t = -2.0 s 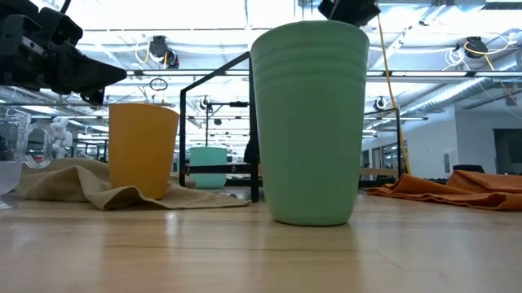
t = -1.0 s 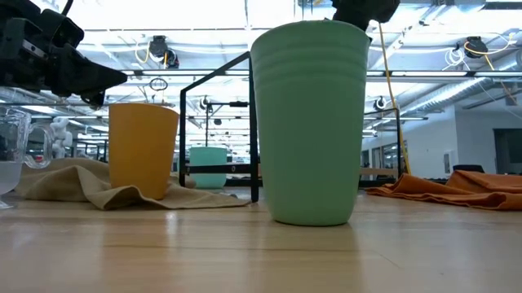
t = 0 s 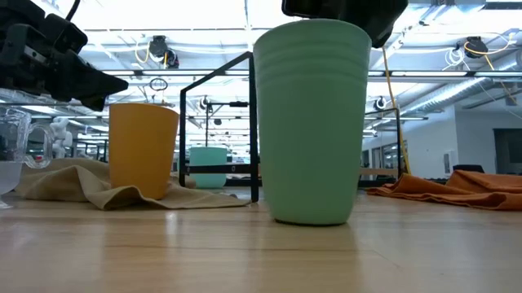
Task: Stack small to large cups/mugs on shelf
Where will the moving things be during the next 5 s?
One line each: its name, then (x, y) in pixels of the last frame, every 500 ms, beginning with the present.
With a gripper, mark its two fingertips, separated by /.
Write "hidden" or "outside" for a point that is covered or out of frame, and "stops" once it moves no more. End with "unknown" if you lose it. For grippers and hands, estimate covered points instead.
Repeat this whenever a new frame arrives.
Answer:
light green ribbed cup: (312, 122) (311, 122) (350, 111) (338, 61) (317, 21) (304, 7) (303, 14) (302, 20) (303, 22) (309, 39) (318, 56)
robot's right gripper: (333, 70)/(320, 92) (328, 72)/(315, 93) (325, 87)/(319, 96) (329, 79)/(329, 79) outside outside outside outside outside (316, 22)/(316, 22) (339, 52)/(339, 52)

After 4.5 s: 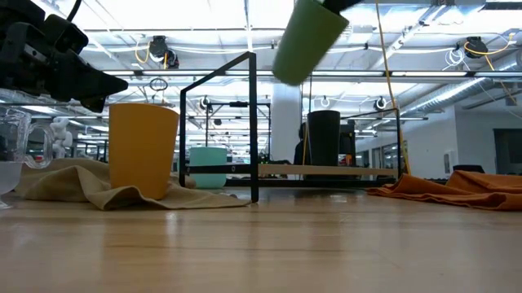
light green ribbed cup: (309, 39) (318, 56) (327, 72) (316, 84) (309, 91) (293, 91) (298, 105) (290, 115) (287, 121) (285, 129) (285, 129)
robot's right gripper: (316, 22)/(316, 22) (339, 52)/(339, 52) (332, 58)/(332, 58) (313, 74)/(313, 74) (311, 81)/(311, 81) (294, 81)/(294, 81) (297, 94)/(297, 94) (290, 104)/(290, 104) (287, 108)/(287, 108) (285, 116)/(285, 116) (284, 116)/(284, 116)

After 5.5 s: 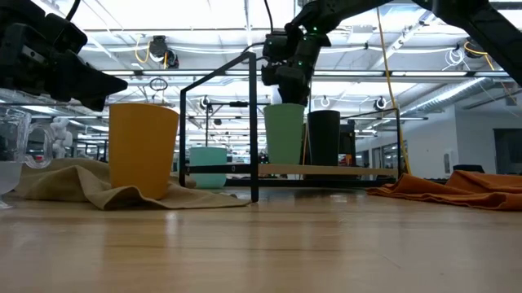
robot's right gripper: (284, 123)/(284, 123) (286, 125)/(286, 125) (286, 126)/(287, 127) (287, 124)/(288, 126) (286, 109)/(287, 111) (275, 71)/(276, 74) (254, 14)/(254, 19) outside outside outside outside/(382, 7)

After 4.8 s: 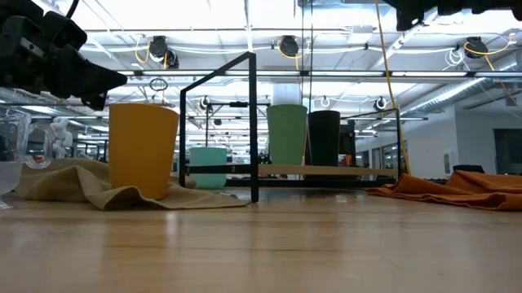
robot's left gripper: (127, 81)/(127, 80) (127, 81)/(127, 81) (127, 82)/(127, 81) (127, 81)/(127, 81) (127, 74)/(126, 74) (133, 61)/(123, 47) (135, 35)/(119, 10) (153, 68)/(145, 53) (149, 93)/(143, 80) (148, 110)/(142, 97) (144, 125)/(138, 113)
robot's right gripper: outside (407, 19)/(402, 24) (395, 45)/(395, 48) (389, 65)/(385, 70) (394, 68)/(389, 74) stops

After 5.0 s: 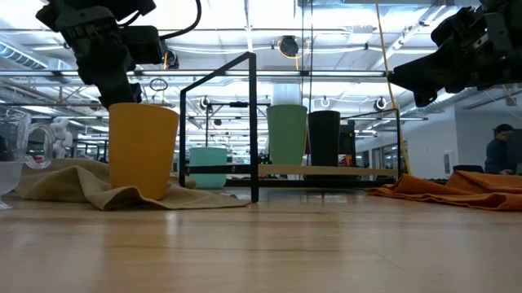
orange cup: (143, 151) (142, 151) (139, 151) (128, 144) (124, 120) (132, 71) (161, 34) (204, 32) (226, 61) (228, 80) (230, 90)
robot's left gripper: (144, 125)/(138, 113) (145, 133)/(140, 121) (146, 142)/(140, 131) (149, 137)/(148, 136) (144, 122)/(143, 122) (146, 76)/(146, 75) (169, 27)/(168, 27) (207, 17)/(207, 17) (228, 52)/(228, 52) (232, 75)/(232, 75) (236, 74)/(236, 74)
robot's right gripper: (394, 70)/(389, 76) (395, 72)/(389, 78) (395, 74)/(390, 80) (395, 75)/(390, 80) (395, 75)/(390, 80) (395, 76)/(390, 81) (396, 79)/(391, 85) (396, 81)/(391, 86) (397, 84)/(392, 90) stops

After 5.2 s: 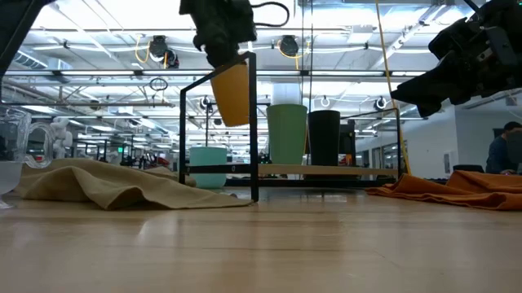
orange cup: (232, 95) (233, 112) (234, 118) (234, 124) (234, 125) (235, 130) (234, 136) stops
robot's left gripper: (239, 85)/(239, 85) (241, 103)/(241, 103) (243, 108)/(243, 108) (243, 117)/(243, 117) (243, 117)/(243, 117) (244, 122)/(244, 122) (242, 127)/(242, 127) (242, 127)/(241, 126) (242, 129)/(238, 126) (245, 113)/(241, 109) (246, 70)/(244, 66)

